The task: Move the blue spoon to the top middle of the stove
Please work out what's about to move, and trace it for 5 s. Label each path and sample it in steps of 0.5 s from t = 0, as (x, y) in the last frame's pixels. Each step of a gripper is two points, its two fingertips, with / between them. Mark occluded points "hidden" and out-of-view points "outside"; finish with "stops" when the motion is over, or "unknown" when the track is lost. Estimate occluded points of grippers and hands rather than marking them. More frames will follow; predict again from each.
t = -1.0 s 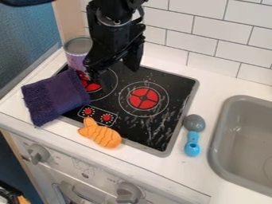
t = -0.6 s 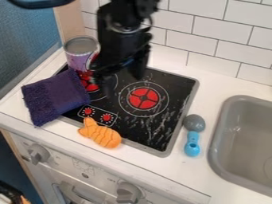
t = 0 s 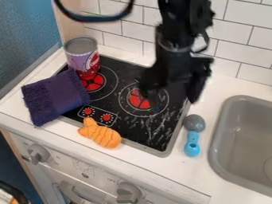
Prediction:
blue and gray spoon: (193, 134) (194, 135) (196, 136) (200, 135) (201, 128) (186, 105) (160, 82) (136, 73) (122, 70) stops
black robot gripper: (155, 107)/(193, 102) (180, 138)/(219, 137) (186, 150)/(224, 154) (189, 152)/(218, 155) (192, 147)/(213, 149) (181, 124)/(201, 122) (163, 100)/(178, 94) (143, 86)/(155, 79) (131, 82)/(141, 75) (127, 80)/(140, 71) (124, 76)/(140, 64)

